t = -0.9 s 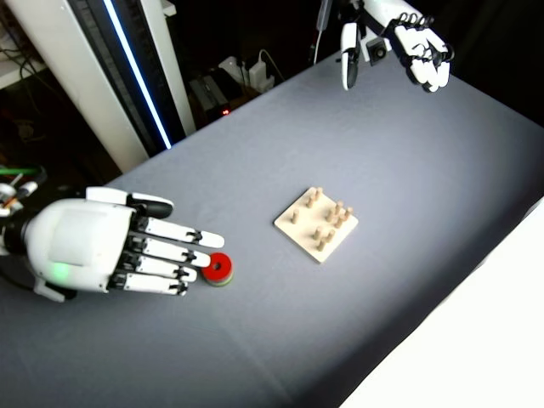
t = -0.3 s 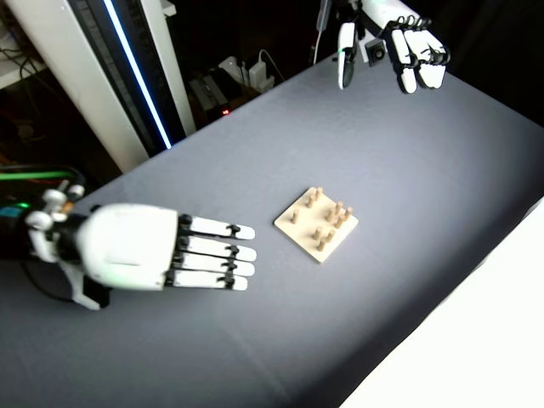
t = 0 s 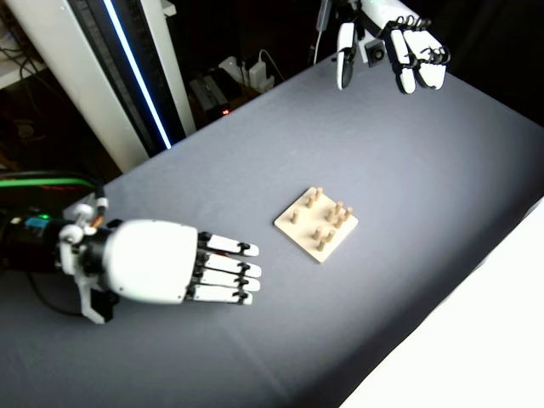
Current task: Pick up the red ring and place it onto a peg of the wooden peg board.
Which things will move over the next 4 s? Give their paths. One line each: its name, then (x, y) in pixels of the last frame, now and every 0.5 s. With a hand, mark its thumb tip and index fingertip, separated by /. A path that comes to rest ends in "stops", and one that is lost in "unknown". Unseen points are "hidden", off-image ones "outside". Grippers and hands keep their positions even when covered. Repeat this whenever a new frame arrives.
left hand: (196, 253)/(258, 252) (202, 264)/(253, 268) (205, 266)/(235, 269) (220, 251)/(252, 253) (275, 207)/(306, 207) (286, 201)/(314, 198) (288, 201)/(318, 198) (290, 201)/(321, 197) (292, 201)/(324, 197)
right hand: (342, 88)/(409, 93) (342, 88)/(407, 94) (343, 88)/(408, 94) (343, 88)/(409, 94) (344, 88)/(411, 93) (350, 87)/(420, 83) stops

